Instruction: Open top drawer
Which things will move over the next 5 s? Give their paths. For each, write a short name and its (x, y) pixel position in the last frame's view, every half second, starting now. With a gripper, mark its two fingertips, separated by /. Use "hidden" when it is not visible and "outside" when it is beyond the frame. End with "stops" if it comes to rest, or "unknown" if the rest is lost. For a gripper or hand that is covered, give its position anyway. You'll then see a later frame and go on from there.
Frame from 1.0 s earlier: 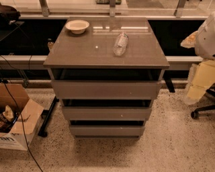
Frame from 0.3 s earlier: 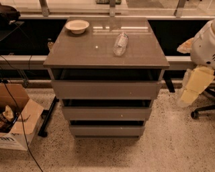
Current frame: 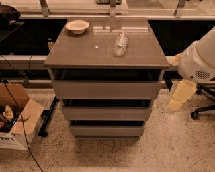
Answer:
robot gripper: (168, 62)/(169, 111) (160, 71)/(158, 116) (158, 76)/(153, 120) (152, 78)/(144, 119) (147, 77)/(137, 114) (145, 78)/(134, 110) (142, 78)/(131, 106) (140, 77)/(129, 101) (137, 79)/(131, 94) (136, 80)/(132, 91) (136, 80)/(131, 94)

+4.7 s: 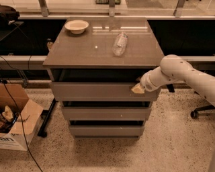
grey drawer: (106, 91) (106, 92) (106, 92) (106, 93) (106, 94) (106, 97) (106, 100) (106, 102) (106, 104) (106, 106) (106, 110)
robot gripper: (136, 80)/(132, 90) (136, 80)/(130, 96) (136, 79)/(129, 103) (136, 80)/(130, 101) (135, 84)/(132, 95) (135, 87)/(132, 98) (135, 87)/(132, 105) (135, 87)/(132, 113) (136, 92)/(133, 116) (135, 98)/(133, 116) (134, 101)/(133, 117)

